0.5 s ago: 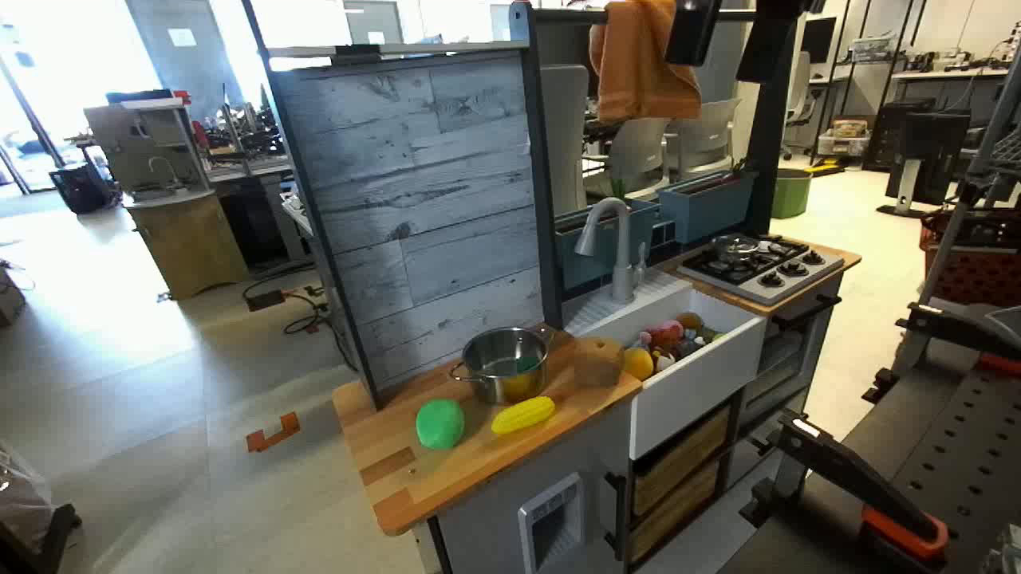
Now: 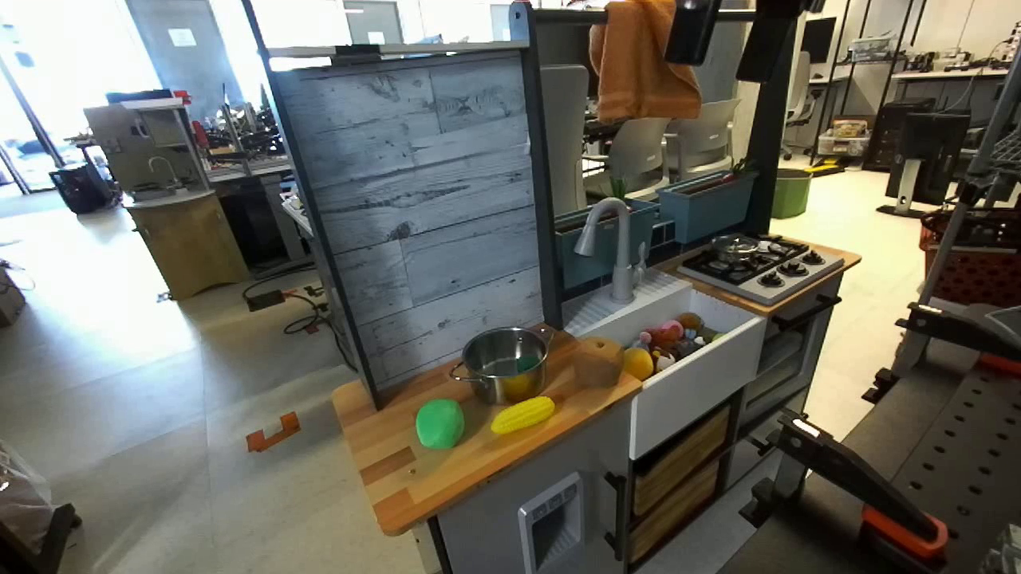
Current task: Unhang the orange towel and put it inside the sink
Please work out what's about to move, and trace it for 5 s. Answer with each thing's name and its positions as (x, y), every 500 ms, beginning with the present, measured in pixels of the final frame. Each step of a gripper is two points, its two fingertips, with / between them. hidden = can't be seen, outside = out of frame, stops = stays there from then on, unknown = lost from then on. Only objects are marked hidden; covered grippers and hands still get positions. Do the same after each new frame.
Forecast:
black robot gripper: (686, 61)/(755, 78) outside outside outside outside outside outside outside (648, 13)/(696, 27) (658, 12)/(671, 19) (651, 6)/(660, 10)

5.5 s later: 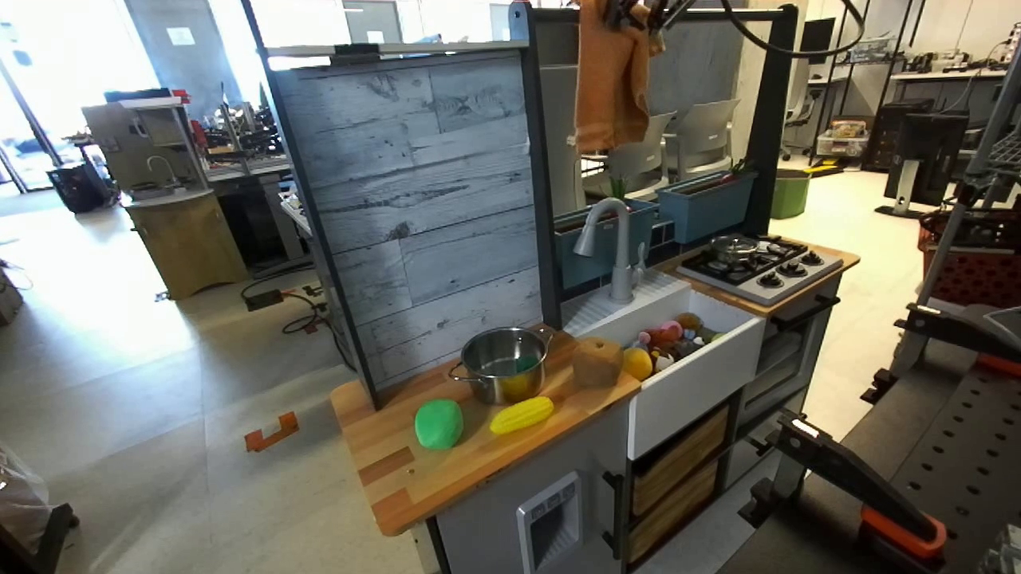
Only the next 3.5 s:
orange towel: (614, 72) (662, 193) (688, 223) (678, 239) (660, 258) (661, 263) (668, 270) (680, 287)
black robot gripper: (611, 22)/(622, 25) (695, 123)/(704, 124) (734, 150)/(743, 151) (702, 179)/(712, 181) (662, 212)/(672, 214) (674, 224)/(697, 231) (676, 227)/(720, 237) (686, 234)/(729, 244)

